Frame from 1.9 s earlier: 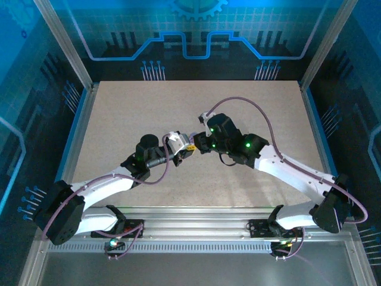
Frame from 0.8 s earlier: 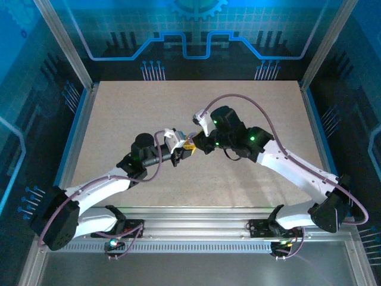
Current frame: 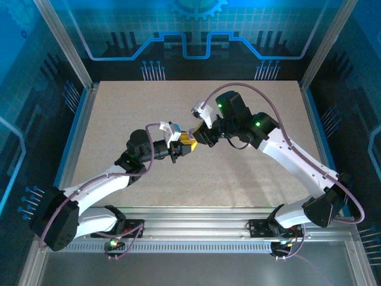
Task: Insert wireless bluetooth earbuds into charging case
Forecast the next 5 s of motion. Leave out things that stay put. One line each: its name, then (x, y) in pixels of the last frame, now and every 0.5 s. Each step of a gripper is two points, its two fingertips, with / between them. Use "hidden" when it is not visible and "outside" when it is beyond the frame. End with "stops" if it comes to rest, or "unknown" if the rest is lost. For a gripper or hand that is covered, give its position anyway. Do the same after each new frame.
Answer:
purple earbud charging case: (192, 134) (191, 133) (191, 133) (192, 134) (191, 136) (185, 143) (174, 142) (147, 138) (139, 136) stops
purple wireless earbud: (191, 136) (190, 135) hidden hidden (189, 138) (183, 146) (172, 144) hidden hidden hidden hidden
robot's left gripper: (195, 137)/(196, 141) (194, 136)/(196, 139) (194, 136)/(196, 139) (194, 135)/(196, 139) (191, 138)/(192, 142) (185, 146)/(186, 151) (174, 145)/(176, 149) (142, 140)/(146, 142) (137, 140)/(141, 142) stops
robot's right gripper: (194, 134)/(196, 132) (193, 133)/(195, 130) (191, 134)/(195, 131) (191, 132)/(196, 127) (210, 129)/(216, 127) (209, 134)/(215, 133) (192, 130)/(197, 130) (176, 134)/(182, 134) (172, 139)/(178, 139) (174, 139)/(178, 139) (177, 141)/(182, 141)

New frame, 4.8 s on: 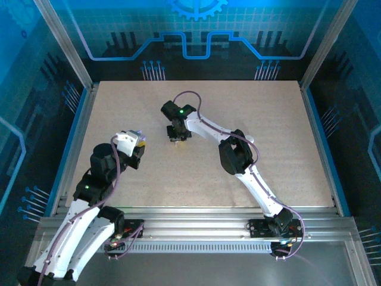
purple earbud charging case: (139, 136) (139, 136) (149, 136) (165, 136) (179, 135) (180, 132) (179, 130) (179, 129) (179, 128) (180, 129) (188, 129)
purple wireless earbud: hidden hidden hidden hidden (178, 136) (179, 133) (179, 132) (178, 130) (177, 130) (179, 130) (185, 130)
purple wireless earbud: (176, 143) (177, 144) hidden hidden hidden hidden hidden hidden hidden hidden (191, 129)
robot's left gripper: (137, 140)/(141, 143) (138, 141)/(141, 143) (142, 142)/(145, 144) (160, 140)/(163, 142) (179, 137)/(182, 140) (180, 134)/(183, 137) (180, 132)/(182, 135) (179, 130)/(182, 133) (179, 130)/(182, 133) (181, 131)/(184, 134) (188, 131)/(189, 135)
robot's right gripper: (176, 139)/(180, 139) (178, 141)/(182, 141) (182, 143)/(185, 143) (192, 127)/(194, 127) (196, 120)/(199, 120) (188, 121)/(191, 121) (186, 121)/(188, 121) (185, 124)/(188, 124) (183, 124)/(190, 124) (186, 123)/(195, 122) (196, 124)/(204, 122)

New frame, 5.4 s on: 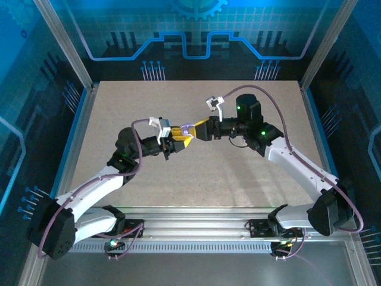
purple earbud charging case: (188, 130) (188, 133) (190, 134) (189, 135) (192, 137) (201, 142) (219, 143) (231, 140) (236, 140) stops
robot's left gripper: (188, 132)/(190, 136) (189, 133)/(190, 136) (190, 134)/(191, 137) (191, 135)/(191, 139) (189, 131)/(192, 143) (170, 130)/(183, 146) (151, 138)/(171, 142) (121, 135)/(142, 131) (112, 139)/(133, 135) (117, 141)/(138, 139) (118, 134)/(139, 132)
robot's right gripper: (191, 129)/(195, 127) (193, 130)/(196, 126) (194, 138)/(197, 127) (192, 138)/(192, 133) (192, 138)/(192, 135) (202, 140)/(204, 139) (222, 144)/(225, 144) (233, 139)/(237, 140) (243, 126)/(250, 128) (253, 146)/(273, 149) (257, 137)/(278, 138)

